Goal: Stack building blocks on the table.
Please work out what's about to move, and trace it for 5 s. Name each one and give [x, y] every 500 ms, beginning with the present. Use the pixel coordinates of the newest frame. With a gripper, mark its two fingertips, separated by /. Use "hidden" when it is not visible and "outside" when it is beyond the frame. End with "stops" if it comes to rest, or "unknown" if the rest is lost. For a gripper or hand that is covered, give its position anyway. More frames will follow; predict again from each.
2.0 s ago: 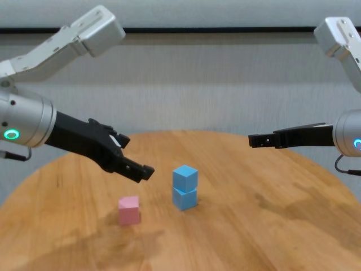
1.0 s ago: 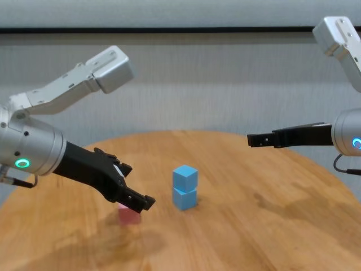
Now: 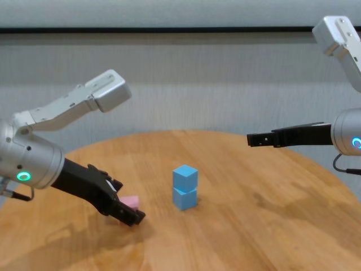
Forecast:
pink cube: [129, 211] [129, 211] [129, 211] [130, 211] [131, 211] [130, 204] [138, 176] [161, 144] [173, 143] [190, 144] [192, 149]
robot's left gripper: [122, 180]/[143, 207] [124, 187]/[145, 213] [123, 189]/[144, 215] [126, 193]/[144, 215] [129, 196]/[141, 211] [129, 193]/[138, 203] [134, 164]/[144, 173] [154, 137]/[164, 146] [170, 132]/[180, 141] [184, 135]/[194, 143] [189, 140]/[200, 148]

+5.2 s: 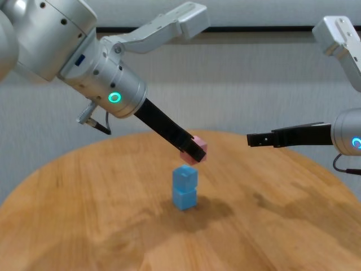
pink cube: [193, 151] [195, 153] [193, 155] [193, 156] [190, 160] [190, 162] [188, 162] stops
robot's left gripper: [190, 141]/[201, 149] [191, 143]/[202, 151] [190, 145]/[201, 153] [189, 147]/[200, 155] [187, 150]/[198, 157] [186, 153]/[197, 160] [185, 153]/[196, 161] [184, 153]/[196, 161] [181, 140]/[201, 153] [164, 111]/[191, 128] [130, 107]/[157, 127]

